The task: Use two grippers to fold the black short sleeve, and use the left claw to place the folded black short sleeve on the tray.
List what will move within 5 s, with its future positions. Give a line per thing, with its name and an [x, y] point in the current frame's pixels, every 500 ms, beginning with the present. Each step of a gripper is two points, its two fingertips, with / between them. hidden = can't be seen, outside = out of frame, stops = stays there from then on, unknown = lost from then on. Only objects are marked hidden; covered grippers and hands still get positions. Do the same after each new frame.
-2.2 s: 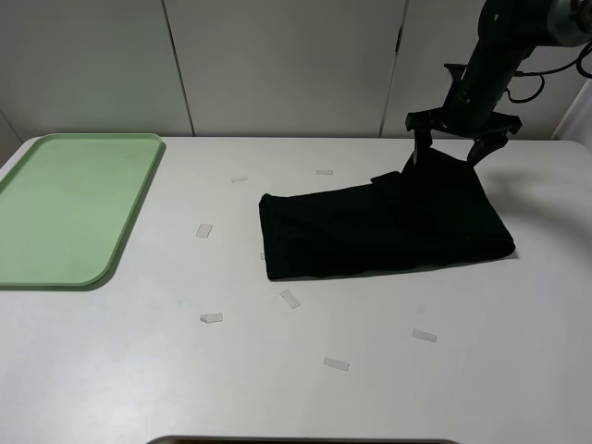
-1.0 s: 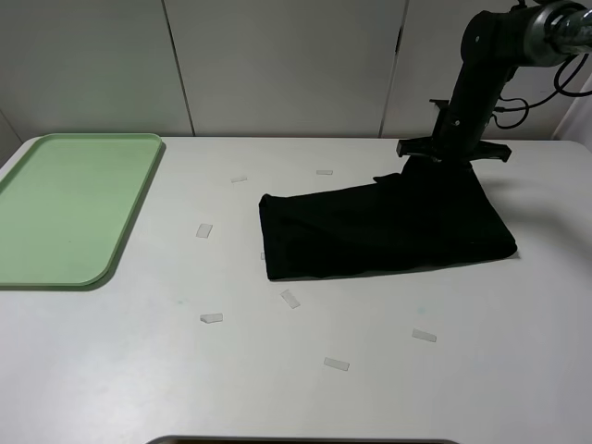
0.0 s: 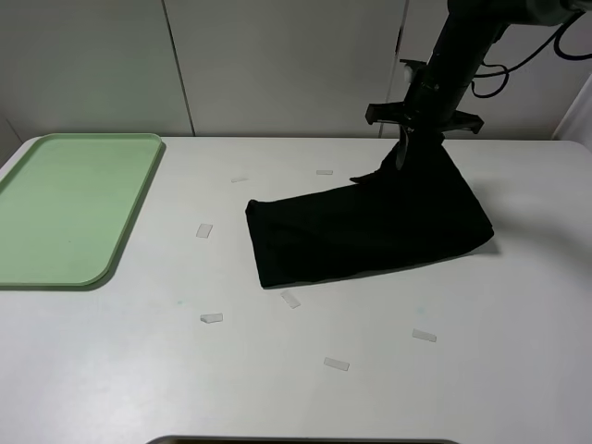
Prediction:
right gripper: [399, 168]/[406, 168] [414, 169]/[421, 169] [414, 171]/[421, 171] [392, 183]/[401, 183] [366, 185]/[404, 182] [388, 157]/[444, 149] [392, 173]/[445, 164] [422, 163]/[463, 157] [476, 130]/[500, 128] [530, 96]/[537, 98] outside

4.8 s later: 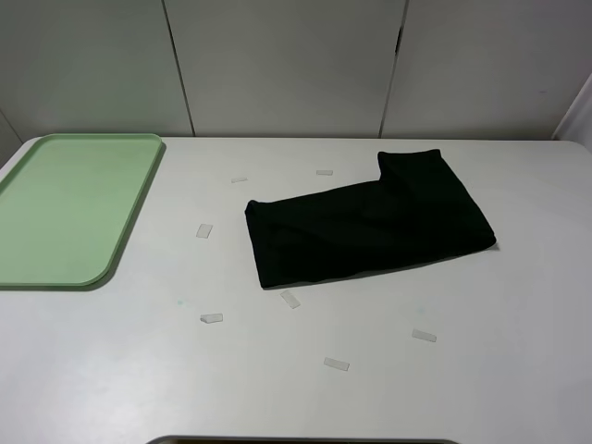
left gripper: outside outside outside outside outside outside outside outside [79, 222]/[78, 233] [218, 210]/[206, 220] [245, 214]/[196, 239]

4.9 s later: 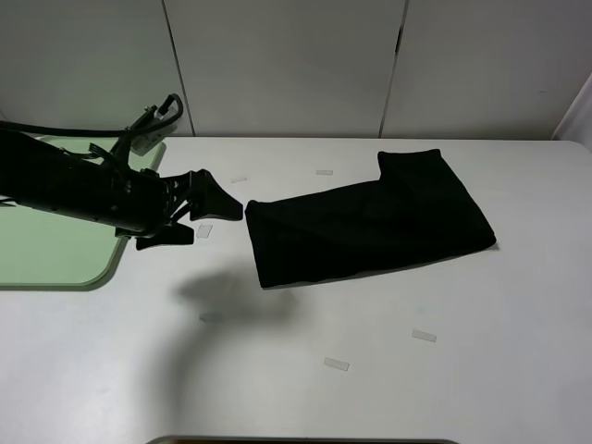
black short-sleeve shirt: [375, 225] [375, 225] [375, 225] [375, 225] [376, 225] [361, 227] [328, 231] [275, 234] [300, 224] [319, 224] [333, 225]
left gripper: [242, 213]/[193, 237] [260, 223]/[213, 249] [279, 208]/[231, 232] [286, 213]/[240, 236] [299, 222]/[267, 242] [284, 225]/[269, 238] [242, 223]/[237, 230] [193, 208]/[187, 214] [251, 167]/[246, 173] [312, 189]/[307, 194] [351, 201]/[346, 205]

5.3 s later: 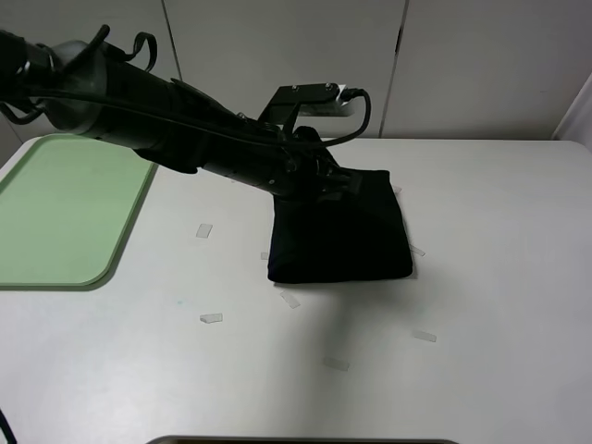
left gripper: [356, 195]/[352, 200] [357, 204]/[352, 207] [394, 241]/[383, 239] [406, 183]/[386, 189] [328, 190]/[312, 191] [328, 193]/[309, 195] [335, 208]/[317, 209] [348, 233]/[335, 229] [358, 234]/[346, 230] [366, 180]/[357, 161] [307, 176]/[262, 184]

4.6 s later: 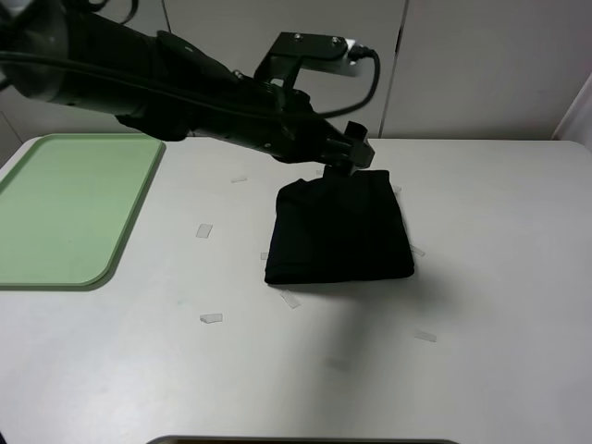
black short-sleeve shirt: [339, 228] [339, 228] [339, 228] [339, 228] [339, 228] [339, 228] [295, 222] [241, 214] [185, 205] [124, 192] [81, 193]
left gripper: [367, 164]/[359, 139] [293, 179]/[238, 195] [274, 201]/[221, 223] [296, 216]/[249, 240] [321, 216]/[279, 234] [316, 218]/[304, 226] [274, 214]/[268, 220] [222, 209]/[217, 213] [168, 204]/[162, 207] [108, 200]/[102, 204] [67, 200]/[61, 203]

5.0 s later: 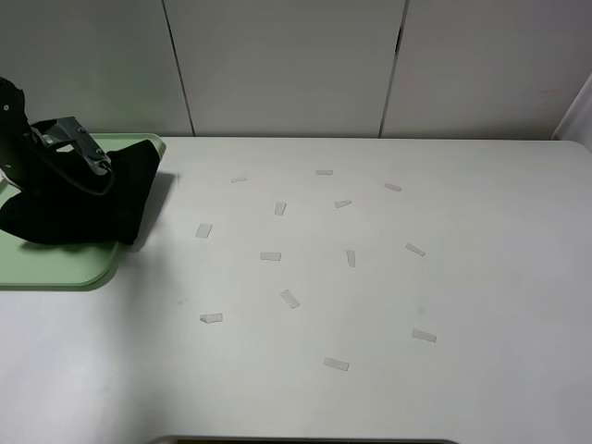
black short-sleeve shirt: [81, 193] [61, 199] [58, 202] [59, 203] [61, 203] stops
left gripper: [67, 200]/[61, 203] [50, 204]/[44, 208] [49, 194]/[31, 202] [59, 187]/[32, 197] [80, 193]/[55, 201] [83, 183]/[62, 188] [59, 120]/[41, 132] outside outside outside outside

